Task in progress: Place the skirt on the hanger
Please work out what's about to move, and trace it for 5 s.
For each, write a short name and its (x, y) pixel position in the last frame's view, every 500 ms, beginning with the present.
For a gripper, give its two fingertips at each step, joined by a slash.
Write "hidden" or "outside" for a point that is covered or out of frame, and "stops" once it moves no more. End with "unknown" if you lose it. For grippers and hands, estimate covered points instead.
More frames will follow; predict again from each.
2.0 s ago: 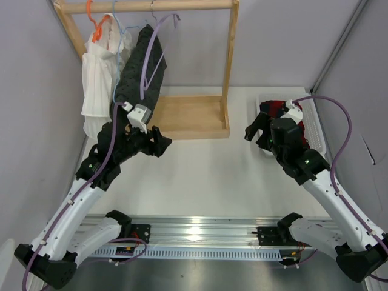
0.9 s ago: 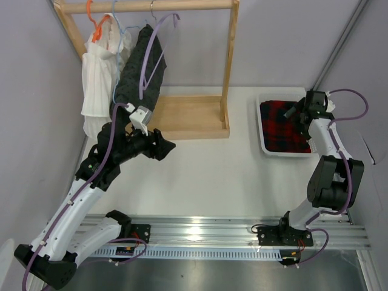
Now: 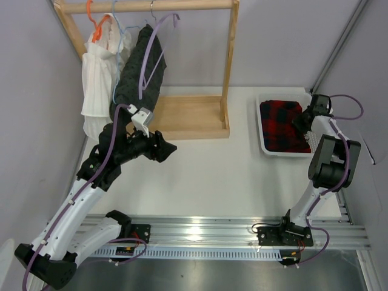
red and black plaid skirt: (283, 127) (292, 118) (291, 91) (280, 89) (262, 107) (202, 153) (197, 157) (197, 157) (197, 157) (197, 157) (194, 159)
robot's left gripper: (164, 139)/(176, 147) (164, 140)/(176, 147) (165, 140)/(177, 147) (165, 140)/(177, 147) (165, 140)/(177, 147) (161, 139)/(174, 145) (163, 158)/(175, 159) (168, 164)/(179, 163) (181, 164)/(193, 164) (182, 165)/(191, 164) (178, 167)/(178, 167)
robot's right gripper: (294, 126)/(294, 126) (301, 93)/(301, 93) (307, 42)/(307, 42) (317, 16)/(317, 16) (262, 43)/(262, 43) (213, 119)/(213, 119) (181, 147)/(188, 147) (177, 143)/(191, 143) (172, 145)/(186, 145) (168, 148)/(182, 150) (179, 143)/(193, 145)

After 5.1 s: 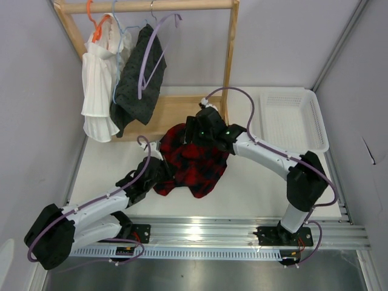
red and black plaid skirt: (193, 159) (191, 159) (191, 159) (191, 159) (191, 160) (190, 160) (200, 148) (201, 145) (196, 156) stops
robot's left gripper: (176, 167)/(176, 167) (173, 170)/(173, 170) (173, 170)/(173, 170) (173, 170)/(173, 170) (174, 171)/(174, 171) (175, 169)/(175, 169) (178, 152)/(178, 152) (165, 129)/(165, 129) (171, 167)/(171, 167) (172, 158)/(177, 156) (165, 155)/(176, 155)
robot's right gripper: (181, 140)/(196, 142) (220, 130)/(235, 136) (225, 135)/(239, 141) (224, 129)/(238, 136) (223, 133)/(235, 139) (228, 137)/(228, 137) (240, 110)/(240, 110) (250, 104)/(250, 104) (245, 164)/(245, 164) (240, 160)/(240, 160) (235, 155)/(235, 155)

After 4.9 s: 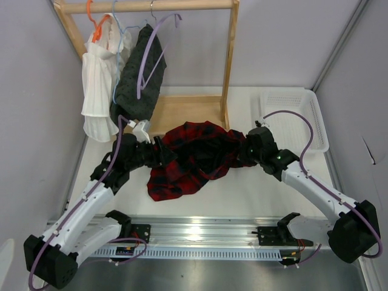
robot's left gripper: (166, 156)/(176, 155) (169, 162)/(181, 161) (169, 176)/(169, 176) (169, 178)/(169, 178) (163, 146)/(163, 146) (169, 174)/(169, 174) (163, 172)/(165, 171) (163, 162)/(170, 161) (171, 149)/(179, 152) (149, 74)/(163, 80) (136, 21)/(157, 22)
robot's right gripper: (235, 154)/(235, 154) (234, 155)/(234, 155) (234, 155)/(234, 155) (245, 152)/(245, 152) (248, 154)/(248, 154) (237, 161)/(237, 161) (240, 162)/(240, 162) (241, 162)/(241, 162) (236, 157)/(241, 159) (235, 157)/(242, 159) (234, 154)/(242, 157)

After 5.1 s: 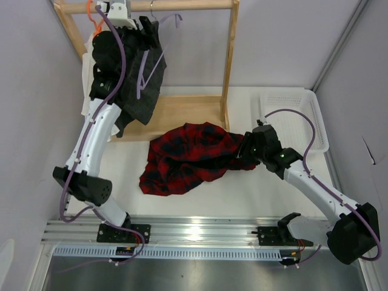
purple hanger: (156, 50) (156, 50) (156, 50) (158, 48) (158, 47) (159, 45) (160, 50) (162, 58) (166, 84) (172, 148) (176, 167)
robot's left gripper: (137, 20)/(157, 21) (145, 19)/(164, 22) (149, 21)/(165, 24) (153, 25)/(167, 28) (160, 27)/(161, 27) (162, 24)/(163, 24) (164, 20)/(165, 20) (164, 35)/(165, 35) (170, 62)/(171, 63) (176, 136)/(176, 136) (182, 157)/(182, 157)

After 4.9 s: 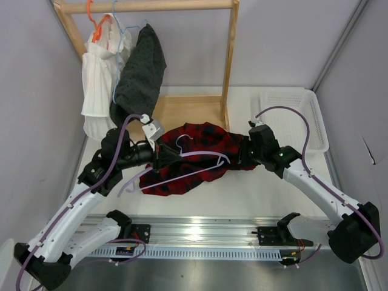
purple hanger: (176, 167) (179, 168) (178, 167) (178, 167) (178, 167) (178, 166) (181, 164) (183, 163) (186, 164) (189, 164) (192, 163)
robot's left gripper: (181, 156)/(181, 156) (185, 156)/(185, 156) (184, 155)/(185, 155) (184, 155)/(184, 156) (184, 155)/(184, 156) (183, 153)/(184, 154) (185, 151)/(186, 151) (188, 149)/(189, 150) (192, 151)/(192, 152) (194, 152)/(195, 152) (197, 151)/(197, 151)
robot's right gripper: (235, 158)/(241, 159) (241, 163)/(245, 163) (234, 167)/(239, 168) (232, 165)/(238, 166) (233, 162)/(234, 162) (234, 160)/(234, 160) stops

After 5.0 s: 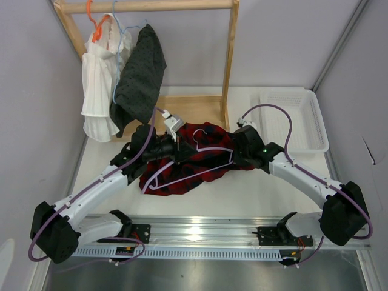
robot's right gripper: (235, 158)/(235, 158) (235, 159)/(235, 159) (236, 160)/(236, 160) (236, 160)/(236, 160) (236, 160)/(236, 160) (236, 160)/(236, 160) (231, 159)/(243, 159) (239, 147)/(256, 149) (251, 144)/(258, 146) (244, 146)/(251, 148) (250, 136)/(261, 141)

